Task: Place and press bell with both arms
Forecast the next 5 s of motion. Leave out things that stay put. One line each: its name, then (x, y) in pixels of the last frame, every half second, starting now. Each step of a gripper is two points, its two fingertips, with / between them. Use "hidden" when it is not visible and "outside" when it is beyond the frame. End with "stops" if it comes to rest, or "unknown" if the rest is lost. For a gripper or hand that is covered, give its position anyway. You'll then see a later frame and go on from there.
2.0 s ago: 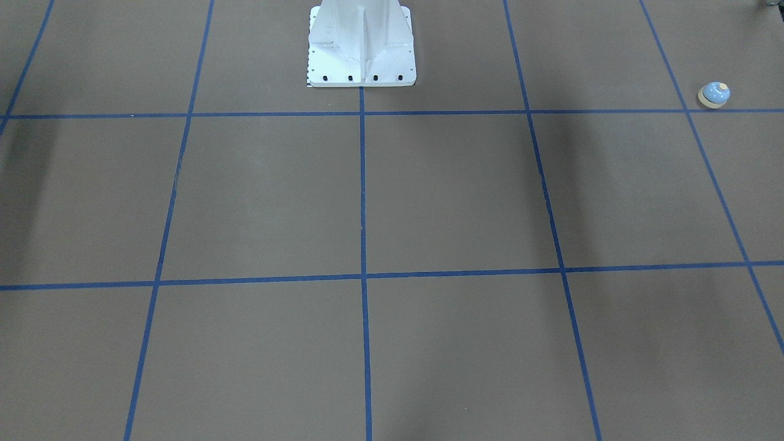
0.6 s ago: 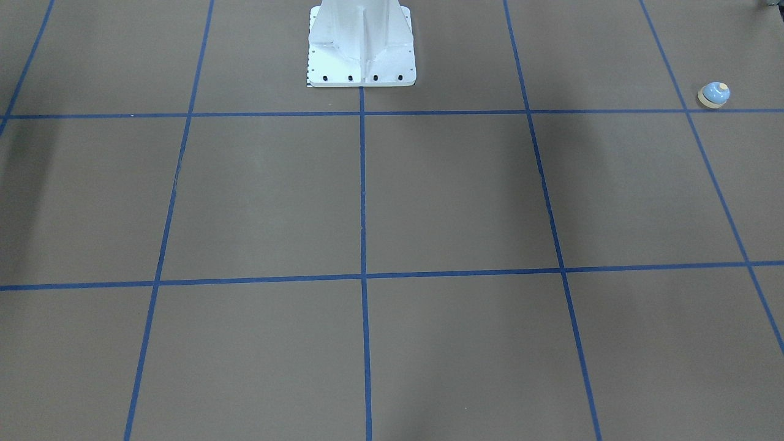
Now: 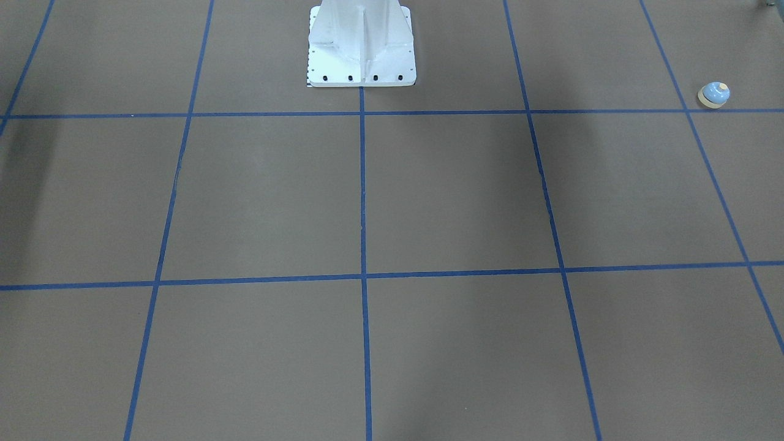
robot's left gripper: outside outside (783, 79)/(756, 114) (757, 61)/(745, 102) (739, 56)/(746, 92) (725, 58)/(739, 90) (712, 76)/(725, 107) (714, 79)/(728, 110) (713, 80)/(726, 110) (708, 77)/(721, 107) (708, 77)/(718, 103)

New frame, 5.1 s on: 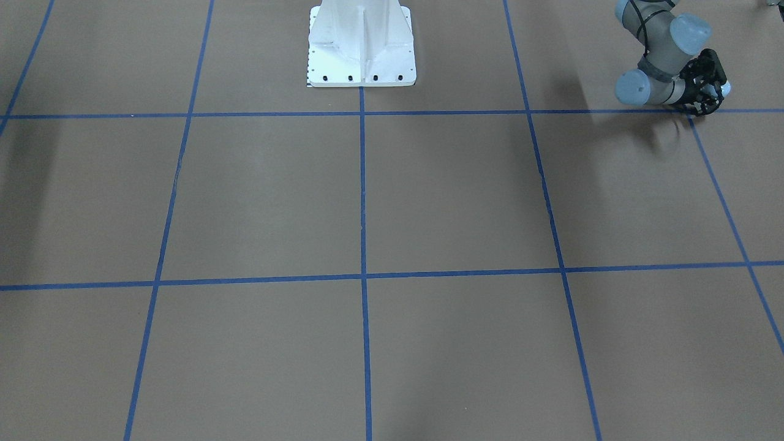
small blue bell: (717, 89) (733, 100) (750, 112) (766, 123) (754, 192) (653, 217) (526, 228) (399, 238) (342, 236) (326, 230) (327, 230)
robot's left gripper: (708, 77)/(718, 102) (719, 75)/(728, 95) (741, 63)/(746, 85) (763, 107)/(762, 132) (757, 178)/(750, 204) (685, 256)/(665, 278) (506, 258)/(476, 263) (402, 251)/(372, 245) (343, 233)/(314, 223) stops

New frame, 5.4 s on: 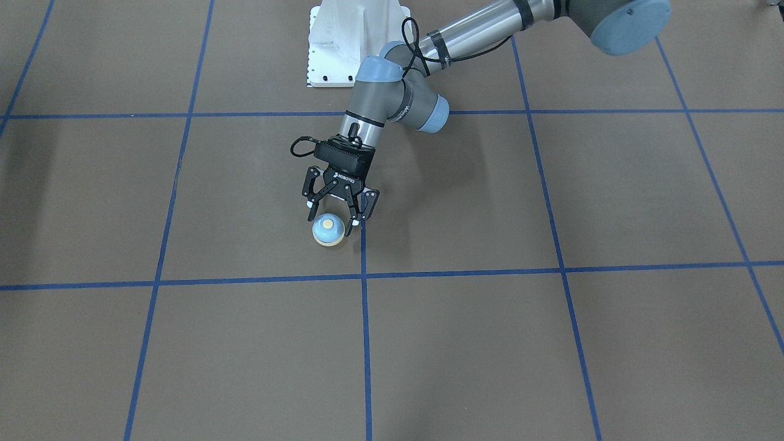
robot's left gripper: (341, 236)/(312, 223) (330, 227)/(289, 208) (338, 248)/(293, 226) (411, 294)/(363, 274) (520, 309)/(471, 293) (620, 301)/(569, 287) (681, 298)/(628, 283) stops
robot's right gripper: outside outside outside outside (107, 223)/(52, 227) (219, 212)/(167, 213) (295, 203)/(247, 199) (344, 214)/(304, 207) (336, 222)/(325, 220) (330, 226)/(330, 226) (328, 225)/(328, 225)

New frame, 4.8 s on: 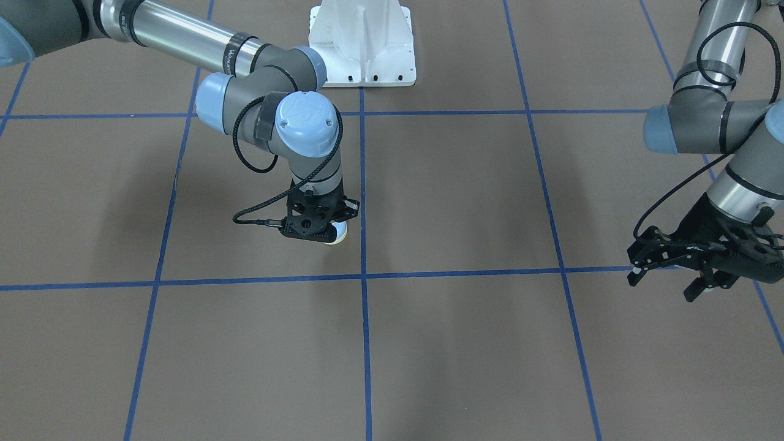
robot's left gripper: (684, 298)/(632, 283) (685, 298)/(632, 283) (688, 297)/(635, 283) (744, 286)/(693, 273) outside outside outside outside outside outside outside
robot's right gripper: (329, 225)/(329, 225) (330, 225)/(330, 225) (326, 226)/(324, 226) (261, 225)/(228, 222) (136, 225)/(79, 226) outside outside outside outside stops

